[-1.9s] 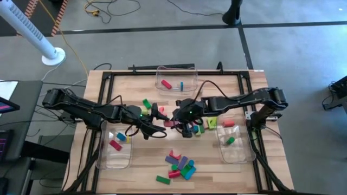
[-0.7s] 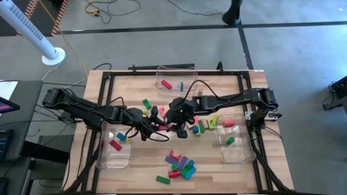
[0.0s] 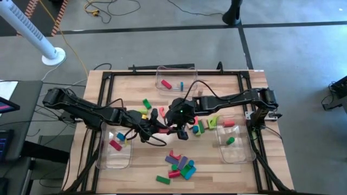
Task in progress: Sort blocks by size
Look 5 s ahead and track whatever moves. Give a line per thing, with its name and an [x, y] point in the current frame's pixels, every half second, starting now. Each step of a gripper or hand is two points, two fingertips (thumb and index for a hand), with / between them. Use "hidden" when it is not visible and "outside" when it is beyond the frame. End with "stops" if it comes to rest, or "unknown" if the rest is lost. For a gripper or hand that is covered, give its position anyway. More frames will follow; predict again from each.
pink rectangular block: [164, 131] [165, 127] [164, 126] [167, 119] [169, 109] [171, 93] [173, 78] [170, 77] [171, 84] [173, 84] [174, 83]
human hand: outside outside outside outside outside outside [150, 188]/[157, 191] [148, 182]/[156, 187] [147, 181]/[156, 186] outside outside
robot's left gripper: [166, 131]/[164, 133] [166, 131]/[163, 135] [166, 131]/[165, 132] [166, 128]/[165, 129] [167, 107]/[167, 109] [163, 84]/[164, 86] [172, 75]/[172, 77] [170, 76]/[170, 78] [169, 76]/[170, 81] [169, 79]/[170, 84] [161, 104]/[159, 109]
robot's right gripper: [168, 132]/[166, 126] [168, 129]/[167, 124] [167, 130]/[166, 124] [172, 131]/[170, 123] [185, 134]/[184, 126] [191, 147]/[189, 138] [195, 156]/[192, 146] [200, 154]/[198, 145] [199, 151]/[199, 142] stops

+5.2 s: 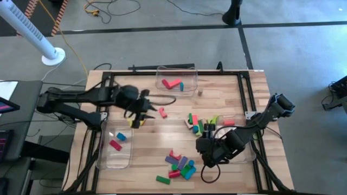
robot's left gripper: [156, 112]/[155, 118] [146, 125]/[144, 131] [134, 145]/[130, 150] [132, 147]/[128, 153] [135, 148]/[131, 153] [136, 146]/[132, 152] stops
robot's right gripper: [198, 147]/[199, 138] [197, 146]/[197, 137] [194, 144]/[195, 135] [191, 138]/[192, 129] [195, 132]/[197, 124] [195, 132]/[197, 124] [193, 132]/[195, 124] [193, 131]/[195, 125] [194, 131]/[195, 126] [192, 135]/[193, 129] [194, 138]/[194, 131]

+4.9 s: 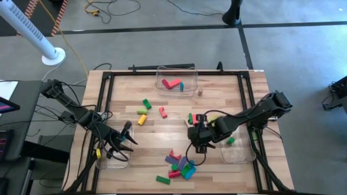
robot's left gripper: [137, 145]/[134, 151] [138, 144]/[134, 150] [138, 144]/[134, 149] [140, 143]/[137, 149] [144, 142]/[141, 147] [144, 142]/[141, 147] [144, 141]/[141, 146] stops
robot's right gripper: [192, 138]/[193, 131] [201, 137]/[201, 130] [216, 133]/[217, 126] [218, 138]/[220, 131] [220, 142]/[222, 135] [225, 149]/[228, 143] [231, 150]/[235, 144] [230, 148]/[234, 142] [230, 147]/[234, 141] [232, 145]/[236, 138] [228, 146]/[232, 138]

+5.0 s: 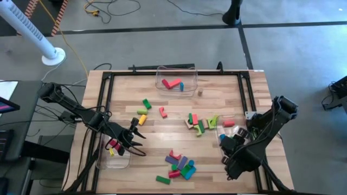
robot's left gripper: [145, 139]/[143, 145] [145, 139]/[143, 145] [146, 139]/[143, 145] [146, 139]/[143, 145] [146, 139]/[143, 145] [147, 140]/[145, 146] [155, 145]/[152, 150] [158, 157]/[154, 162] [160, 163]/[155, 167] [157, 166]/[154, 172] [164, 160]/[161, 166]
robot's right gripper: [228, 146]/[232, 138] [219, 146]/[222, 138] [209, 153]/[211, 143] [203, 158]/[204, 148] [202, 156]/[202, 146] [201, 156]/[202, 147] [201, 155]/[201, 146] [200, 155]/[201, 145] [199, 158]/[199, 148] [198, 168]/[198, 158] [194, 167]/[194, 157]

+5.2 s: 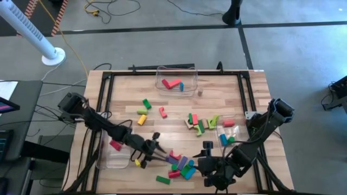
red arch block: [175, 155] [175, 155] [175, 155] [176, 155] [174, 154] [171, 152] [168, 150] [162, 150] [157, 152] stops
robot's left gripper: [166, 154]/[164, 160] [170, 148]/[168, 155] [173, 149]/[169, 158] [177, 152]/[174, 160] [175, 152]/[173, 157] [172, 150]/[170, 154] [170, 149]/[168, 154] [162, 148]/[159, 152] [157, 153]/[154, 158] [159, 151]/[156, 156] [159, 151]/[156, 156]
robot's right gripper: [193, 166]/[193, 156] [192, 166]/[192, 156] [193, 166]/[193, 157] [192, 166]/[192, 156] [193, 166]/[193, 156] [193, 166]/[193, 156] [190, 165]/[190, 155] [178, 161]/[177, 153] [168, 158]/[167, 150] [167, 159]/[165, 152] [165, 159]/[164, 152]

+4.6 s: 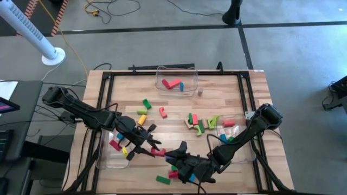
red arch block: [158, 152] [159, 151] [159, 151] [160, 152] [160, 152] [160, 153] [160, 153] [160, 149] [159, 145] stops
robot's left gripper: [159, 152]/[156, 156] [159, 151]/[156, 156] [159, 152]/[156, 156] [162, 152]/[159, 157] [161, 153]/[157, 158] [161, 153]/[157, 158] [160, 152]/[156, 157] [157, 142]/[153, 153] [157, 139]/[155, 149] [161, 136]/[160, 146] [158, 137]/[158, 147]
robot's right gripper: [166, 159]/[165, 153] [165, 158]/[164, 151] [163, 157]/[162, 150] [157, 155]/[156, 151] [162, 156]/[161, 152] [163, 156]/[162, 152] [163, 156]/[162, 152] [163, 152]/[163, 146] [162, 149]/[162, 143] stops

